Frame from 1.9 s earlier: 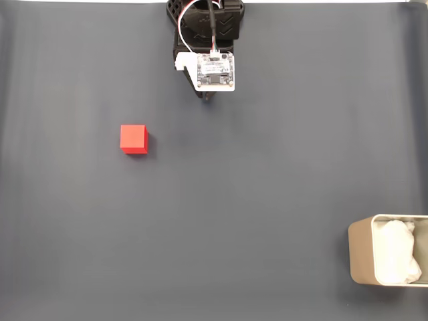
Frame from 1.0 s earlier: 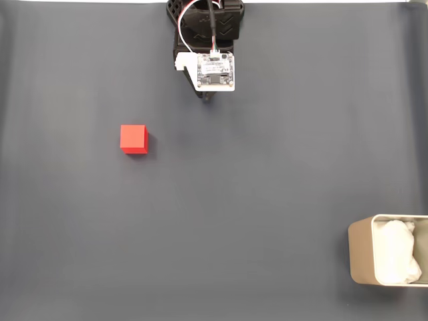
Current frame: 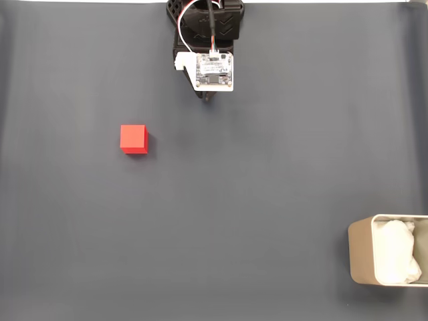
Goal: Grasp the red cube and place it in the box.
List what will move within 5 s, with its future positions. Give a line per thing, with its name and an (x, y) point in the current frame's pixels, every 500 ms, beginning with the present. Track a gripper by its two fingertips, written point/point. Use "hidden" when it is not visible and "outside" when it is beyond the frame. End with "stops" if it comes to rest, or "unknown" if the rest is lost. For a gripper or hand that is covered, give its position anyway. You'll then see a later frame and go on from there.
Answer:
black robot gripper: (201, 98)/(207, 100) (201, 103)/(207, 105) (202, 118)/(209, 120) (200, 128)/(208, 129) (180, 121)/(188, 123) (141, 107)/(148, 112) (116, 98)/(131, 109) (111, 100)/(152, 121) (108, 109)/(168, 132) (108, 117)/(170, 139) (112, 122)/(172, 143)

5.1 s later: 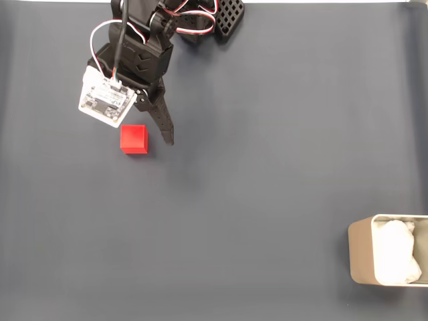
red cube: (134, 139) (134, 139) (134, 139) (137, 140) (138, 139) (140, 139) (142, 140) (144, 141) (145, 141) (145, 141) (158, 142)
black robot gripper: (112, 123)/(171, 144) (113, 128)/(171, 149) (114, 135)/(170, 156) (122, 139)/(179, 160) (125, 136)/(181, 156) (127, 133)/(183, 153) (130, 133)/(188, 154) (132, 135)/(189, 154) (133, 135)/(182, 150) (133, 136)/(168, 144) (144, 138)/(177, 144)

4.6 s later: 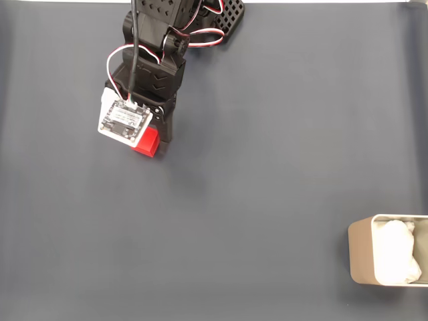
red cube: (145, 141) (161, 142) (177, 143) (214, 148) (286, 166) (346, 190) (381, 209) (410, 226) (416, 231) (422, 235) (424, 241)
black robot gripper: (133, 136)/(165, 142) (147, 138)/(180, 145) (161, 140)/(195, 148) (196, 148)/(232, 151) (267, 171)/(305, 161) (327, 199)/(364, 179) (364, 220)/(398, 198) (395, 237)/(426, 214) (403, 242)/(426, 219) (411, 247)/(427, 224) (418, 251)/(427, 227)

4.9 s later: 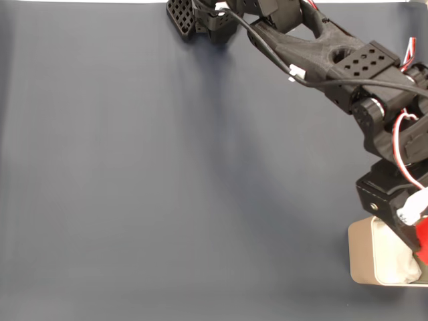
red cube: (427, 239) (412, 245) (398, 251) (384, 257) stops
black robot gripper: (417, 251)/(427, 227) (420, 252)/(427, 226) (422, 253)/(427, 225) (424, 254)/(427, 224) (395, 256)/(403, 241) (350, 247)/(360, 245) (249, 194)/(259, 194) (207, 135)/(216, 136) (206, 120)/(214, 121) (204, 100)/(210, 102) (205, 98)/(211, 100)

